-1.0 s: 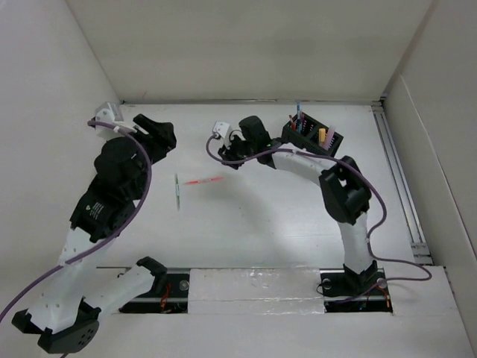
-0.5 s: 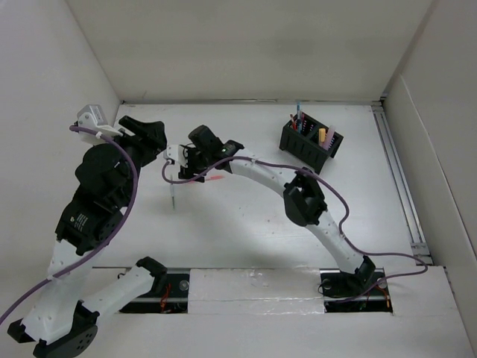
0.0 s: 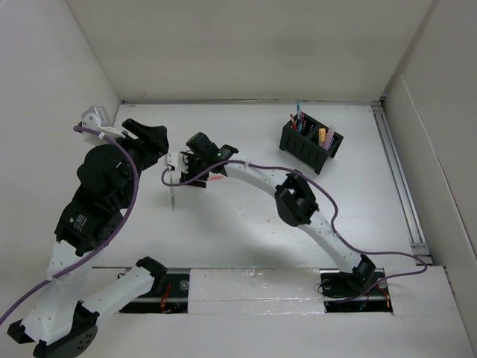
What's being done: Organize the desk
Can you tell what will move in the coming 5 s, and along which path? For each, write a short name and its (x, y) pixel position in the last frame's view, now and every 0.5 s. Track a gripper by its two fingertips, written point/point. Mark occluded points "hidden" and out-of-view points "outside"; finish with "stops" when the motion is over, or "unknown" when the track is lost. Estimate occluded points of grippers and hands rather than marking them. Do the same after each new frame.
red pen: (204, 181) (206, 182) (238, 159) (292, 98) (296, 108) (297, 120) (297, 126) stops
pale green pen: (176, 192) (176, 192) (176, 192) (176, 192) (176, 192) (176, 192) (176, 192) (176, 192) (176, 192) (178, 191) (192, 189)
robot's left gripper: (149, 135)/(165, 126) (149, 137)/(165, 128) (152, 137)/(169, 128) (167, 133)/(183, 126) (171, 133)/(187, 125) (169, 132)/(185, 125) (164, 124)/(179, 116) (158, 106)/(164, 104) (162, 135)/(174, 131) (159, 143)/(171, 140) (156, 144)/(168, 140)
robot's right gripper: (192, 186)/(191, 170) (190, 183)/(190, 177) (215, 179)/(215, 179) (285, 81)/(285, 81) (291, 94)/(291, 94) (289, 106)/(296, 102) (264, 102)/(264, 102) (179, 180)/(185, 169) (171, 184)/(180, 172) (172, 188)/(175, 185) (196, 192)/(197, 191)

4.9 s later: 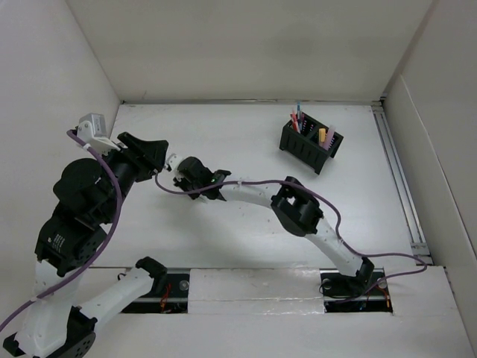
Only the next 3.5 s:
pale green pen: (192, 189) hidden (292, 103) (294, 109) (295, 122) stops
robot's left gripper: (155, 144)/(167, 140) (173, 139)/(186, 135) (192, 137)/(204, 133) (195, 137)/(207, 133) (196, 137)/(208, 133) (195, 137)/(208, 133) (200, 136)/(214, 133) (192, 147)/(208, 145)
robot's right gripper: (188, 189)/(189, 189) (241, 132)/(242, 131) (289, 98)/(290, 98) (292, 107)/(293, 107) (296, 112)/(297, 111) (296, 110)/(300, 108) (282, 112)/(305, 94) (297, 185)/(322, 171)

